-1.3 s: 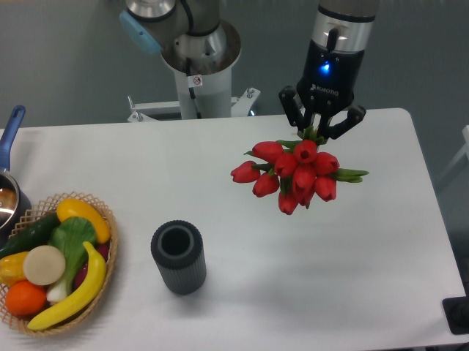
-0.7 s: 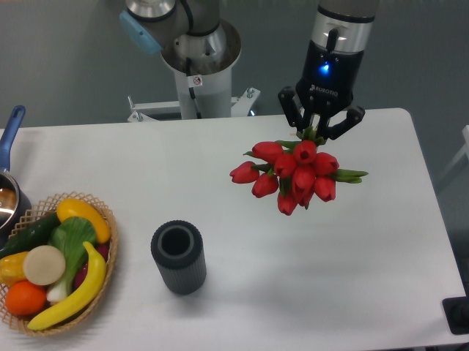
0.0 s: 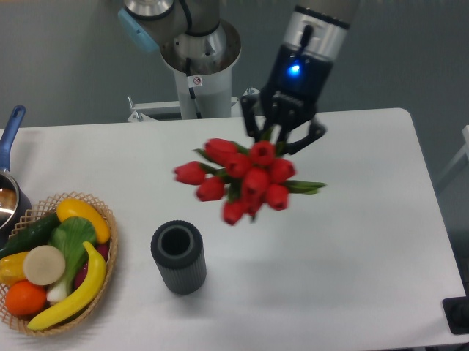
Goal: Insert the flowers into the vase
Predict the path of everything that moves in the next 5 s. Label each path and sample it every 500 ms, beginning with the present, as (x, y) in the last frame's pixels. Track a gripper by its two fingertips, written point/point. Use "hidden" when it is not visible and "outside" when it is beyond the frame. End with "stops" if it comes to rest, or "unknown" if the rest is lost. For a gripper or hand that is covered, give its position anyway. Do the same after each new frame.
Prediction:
red tulip bouquet: (245, 178) (149, 178) (108, 169) (119, 182) (131, 193) (137, 198) (144, 213) (151, 224) (158, 232) (165, 240) (167, 247)
gripper: (271, 170)/(260, 165) (178, 197)/(169, 189) (133, 201)/(125, 191) (129, 216)/(122, 205) (150, 222)/(143, 211) (152, 223)/(145, 213) (157, 235)/(150, 225) (161, 238)/(154, 227) (171, 244)/(164, 233) (180, 251)/(166, 232) (188, 255)/(162, 219)

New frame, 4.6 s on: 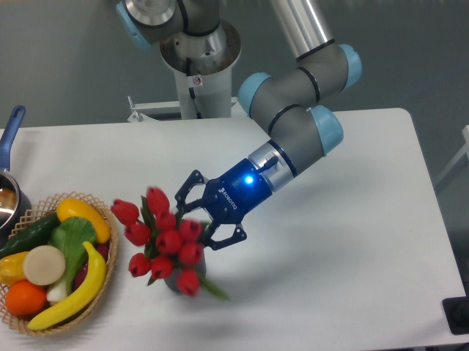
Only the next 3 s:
red tulip bouquet: (166, 242) (167, 248) (174, 242) (174, 239) (173, 237) stops
gripper: (183, 253)/(164, 227) (188, 254)/(161, 218) (205, 253)/(172, 214) (218, 234)/(182, 199) (233, 217)/(196, 188) (352, 171)/(305, 158) (393, 93)/(349, 82)

